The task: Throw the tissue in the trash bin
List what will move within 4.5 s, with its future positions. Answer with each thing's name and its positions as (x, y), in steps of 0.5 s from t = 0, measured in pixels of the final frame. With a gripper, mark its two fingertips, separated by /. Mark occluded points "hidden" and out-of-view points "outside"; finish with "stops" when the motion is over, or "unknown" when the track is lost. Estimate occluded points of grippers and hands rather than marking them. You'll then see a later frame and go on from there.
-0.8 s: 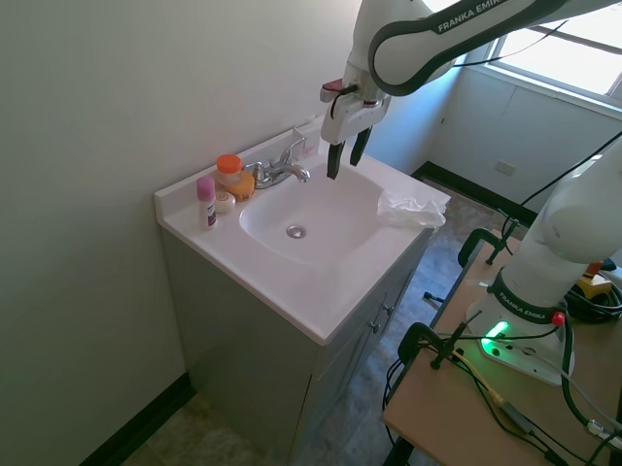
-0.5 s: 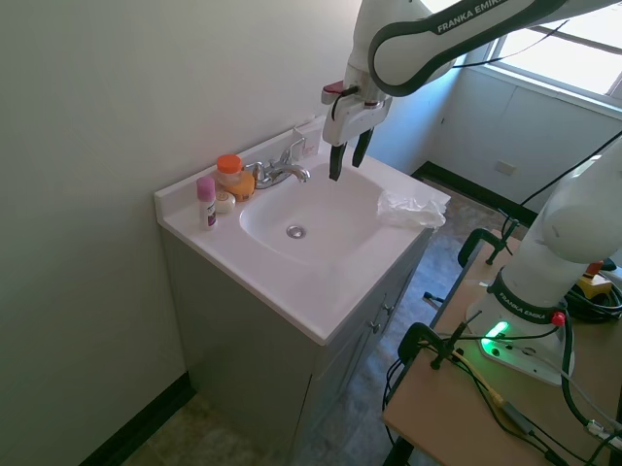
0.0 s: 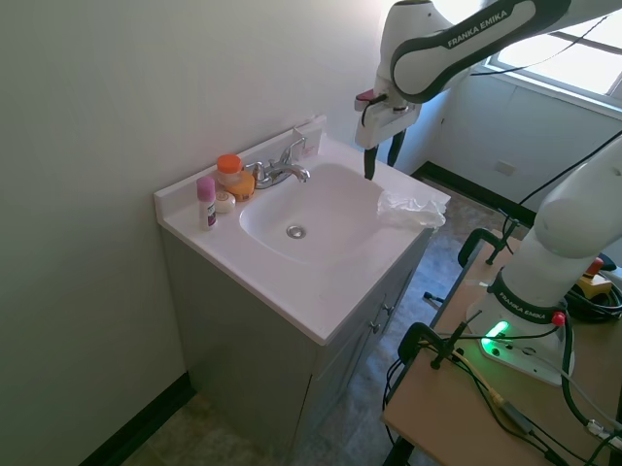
crumpled white tissue: (411, 210) (411, 210) (414, 213) (415, 213) (413, 211) (411, 210) (422, 152) (421, 133) (413, 141) (404, 155)
gripper: (390, 162)/(371, 174) (415, 182)/(398, 196) (411, 199)/(395, 213) (408, 200)/(395, 213) (402, 203)/(395, 210) (397, 206)/(396, 207) (405, 144)/(405, 144) (409, 123)/(409, 123) (402, 144)/(402, 144) (397, 149)/(396, 149)

